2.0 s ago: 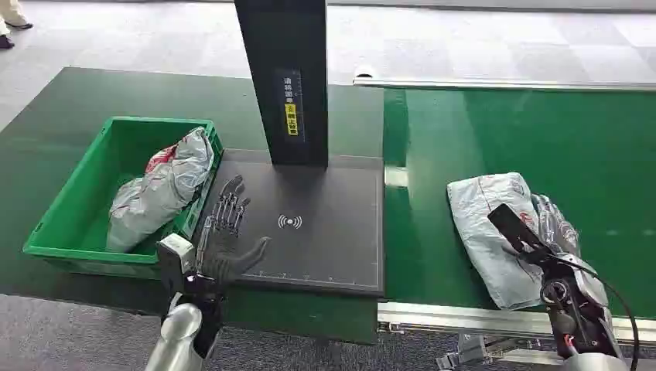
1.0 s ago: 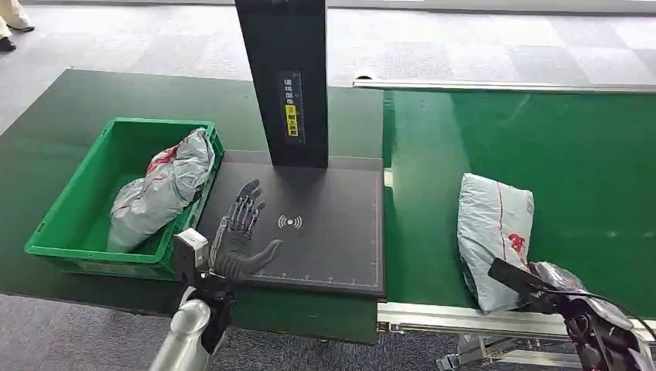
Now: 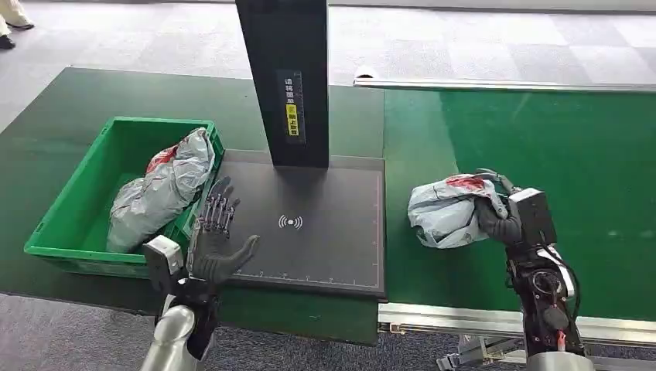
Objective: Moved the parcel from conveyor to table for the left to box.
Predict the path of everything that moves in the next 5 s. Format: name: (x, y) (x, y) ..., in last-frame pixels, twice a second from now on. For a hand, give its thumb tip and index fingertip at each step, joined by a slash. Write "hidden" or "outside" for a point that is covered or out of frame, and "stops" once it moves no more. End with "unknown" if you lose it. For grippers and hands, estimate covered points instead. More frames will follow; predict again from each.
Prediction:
grey plastic parcel with red print: (457, 210) (502, 172) (415, 150) (400, 163) (342, 192) (347, 198) (345, 199) (318, 223) (300, 249) (297, 258) (297, 263)
left robot hand: (256, 237)/(229, 178) (214, 216)/(179, 176) (213, 209)/(181, 171) (215, 207)/(184, 170) (220, 199)/(194, 164) (223, 199)/(198, 165) (224, 199)/(200, 165) (223, 195)/(199, 162) (223, 194)/(199, 160) (243, 204)/(217, 161) (267, 217)/(240, 161)
right robot hand: (480, 201)/(477, 172) (527, 133)/(536, 107) (447, 108)/(449, 81) (407, 117)/(405, 94) (301, 159)/(288, 143) (304, 166)/(291, 154) (301, 171)/(289, 159) (271, 222)/(255, 215) (266, 252)/(241, 241) (276, 248)/(256, 220) (288, 237)/(277, 188)

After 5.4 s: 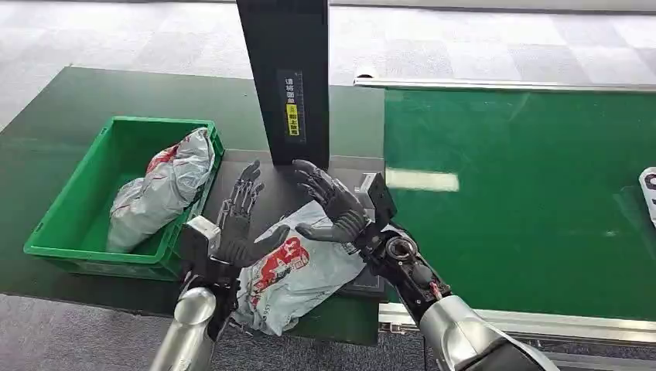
grey plastic parcel with red print: (296, 266) (297, 269) (298, 272) (299, 275) (300, 274) (277, 245) (243, 213) (187, 193) (131, 172) (130, 176) (135, 191)
white parcel with SF logo: (651, 193) (647, 199) (644, 206) (640, 213) (636, 222) (632, 229) (629, 234) (625, 236) (621, 238) (617, 239) (614, 240)
left robot hand: (286, 228)/(258, 162) (303, 242)/(284, 179) (320, 257)/(310, 196) (333, 268)/(330, 211) (330, 263)/(323, 217) (282, 223)/(258, 197) (225, 182)/(185, 171) (175, 168)/(136, 147) (125, 154)/(86, 123) (127, 155)/(91, 125) (129, 143)/(85, 96)
right robot hand: (297, 228)/(293, 163) (326, 210)/(338, 148) (355, 192)/(382, 134) (376, 181)/(415, 126) (368, 196)/(399, 145) (365, 205)/(392, 153) (363, 212)/(386, 158) (354, 217)/(374, 161) (344, 221)/(363, 164) (344, 221)/(362, 165) (335, 225)/(353, 168)

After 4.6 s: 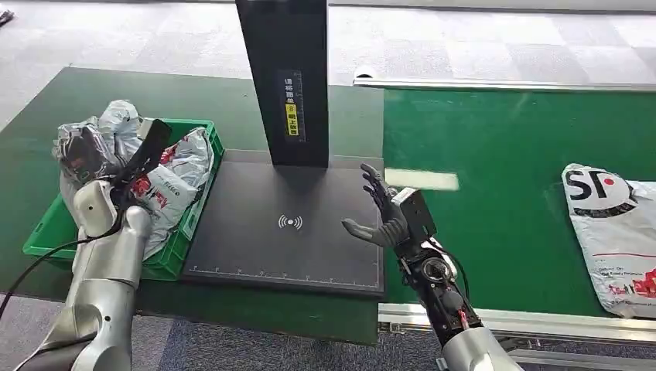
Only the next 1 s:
grey plastic parcel with red print: (129, 176) (136, 195) (127, 197)
left robot hand: (127, 156)/(92, 125) (129, 139)/(83, 88) (104, 121)/(44, 60)
right robot hand: (343, 221)/(362, 165) (333, 226)/(351, 169) (331, 225)/(345, 166)

